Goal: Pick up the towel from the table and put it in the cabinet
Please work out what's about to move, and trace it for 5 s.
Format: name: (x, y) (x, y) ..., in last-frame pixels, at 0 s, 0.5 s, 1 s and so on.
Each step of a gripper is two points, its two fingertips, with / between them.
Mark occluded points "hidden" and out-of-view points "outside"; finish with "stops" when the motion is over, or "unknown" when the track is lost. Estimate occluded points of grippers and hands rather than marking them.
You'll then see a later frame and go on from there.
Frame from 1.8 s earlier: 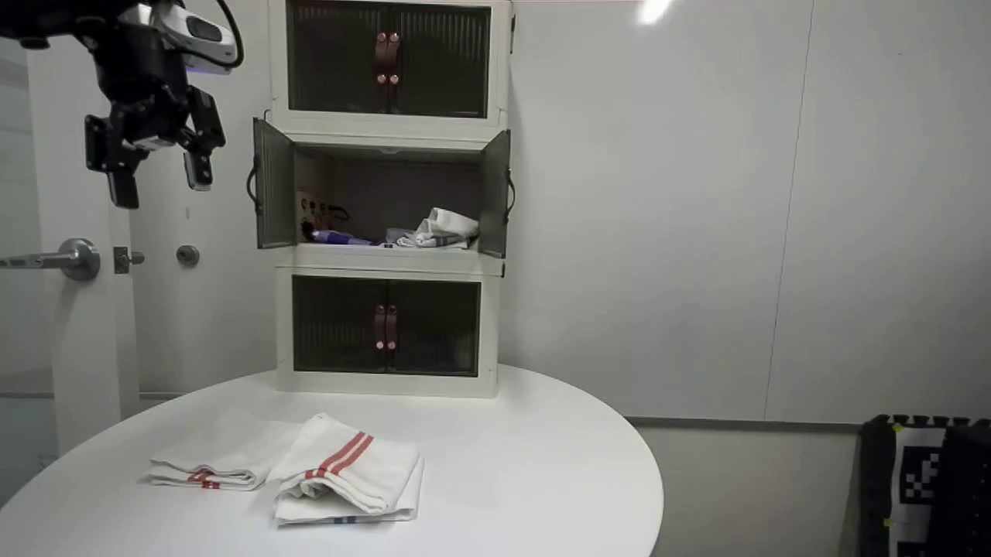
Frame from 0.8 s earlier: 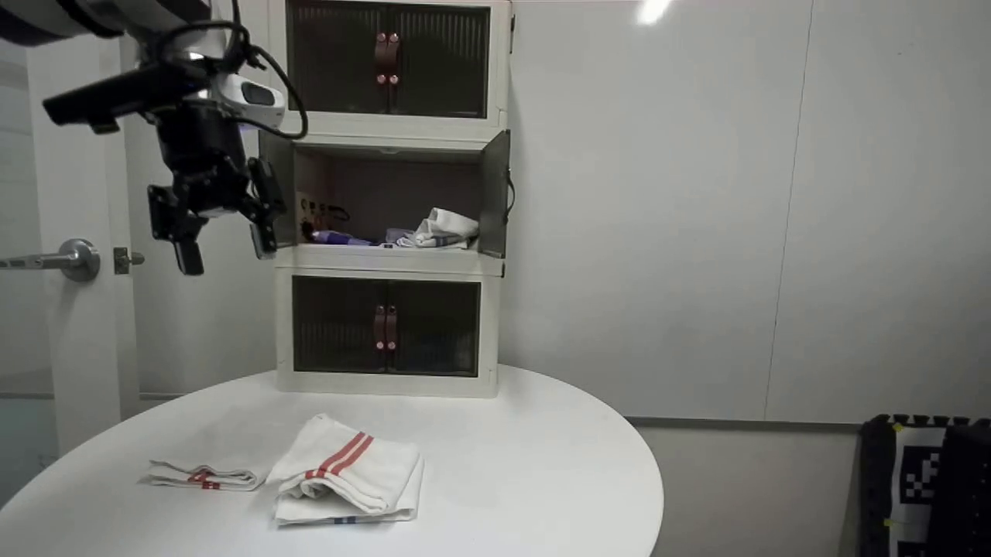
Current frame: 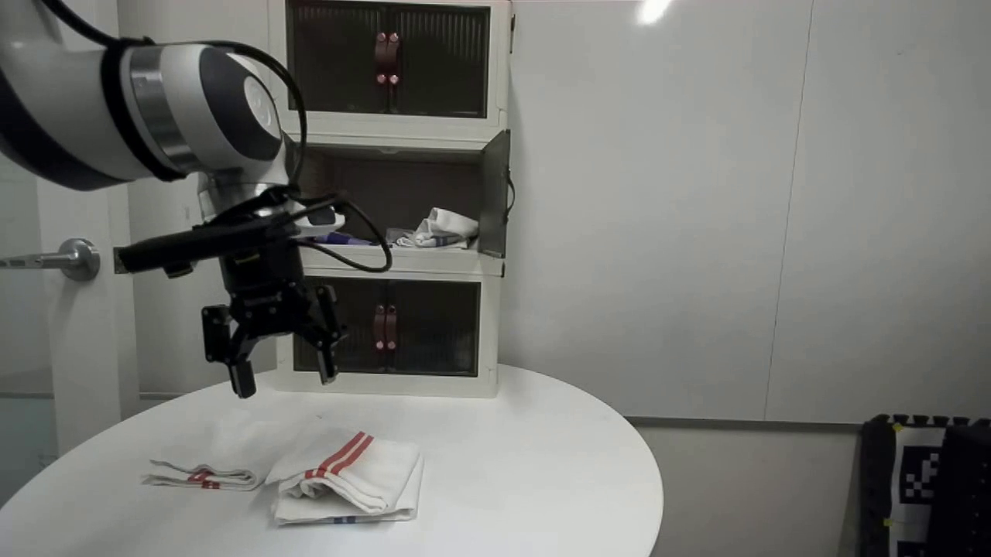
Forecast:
white towel with red stripes: (345, 466) (345, 466) (345, 466) (345, 466) (347, 470) (342, 450) (317, 407) (332, 337) (347, 266) (358, 222) (365, 206)
gripper: (329, 382)/(254, 395) (343, 433)/(268, 449) (340, 444)/(270, 462) (333, 453)/(279, 469) (319, 465)/(305, 469) (317, 435)/(308, 436) (307, 385)/(299, 384) (322, 300)/(314, 299) (341, 237)/(334, 235) (357, 201)/(350, 199) (355, 187)/(349, 185)

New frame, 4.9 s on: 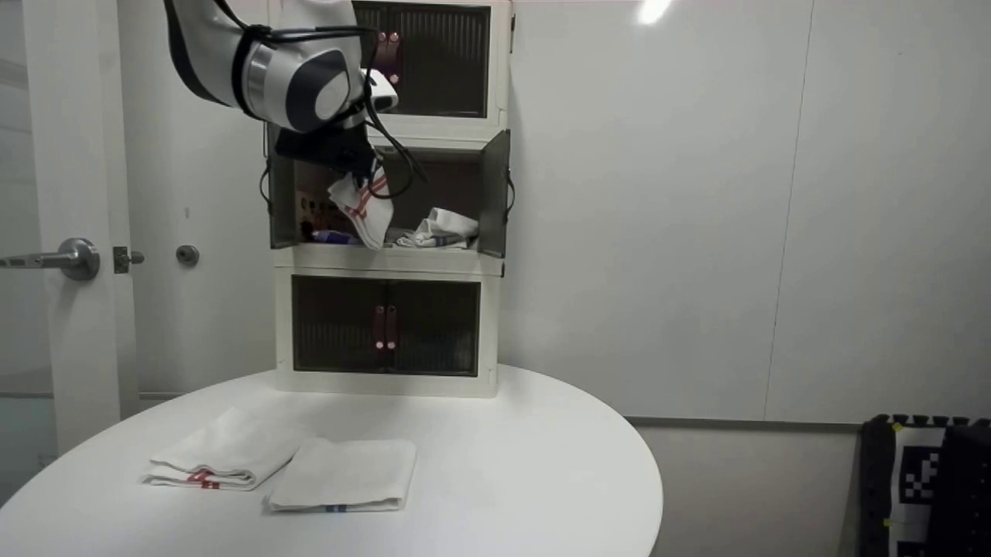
white towel with red stripes: (364, 203) (366, 216) (369, 229) (368, 228) (353, 221) (376, 214) (387, 215) (396, 216) (403, 224) stops
dark ribbed cabinet door: (282, 184) (282, 184) (282, 184) (282, 184) (277, 184) (290, 186) (297, 186) stops
gripper: (356, 187)/(350, 185) (362, 205)/(356, 203) (374, 220)/(368, 218) (372, 221)/(366, 219) (345, 218)/(339, 217) (368, 204)/(362, 203) (396, 197)/(383, 195) (405, 201)/(372, 197) (401, 225)/(363, 225) (405, 225)/(365, 227) (399, 200)/(359, 203)

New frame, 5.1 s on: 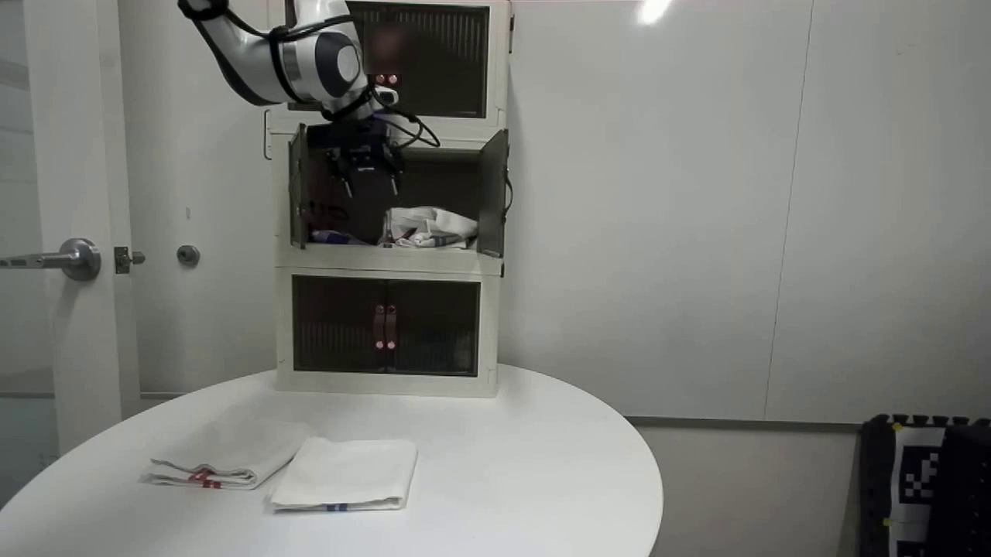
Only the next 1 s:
dark ribbed cabinet door: (297, 186) (285, 185) (273, 184)
gripper: (395, 193)/(355, 196) (374, 193)/(327, 190) (373, 196)/(325, 188)

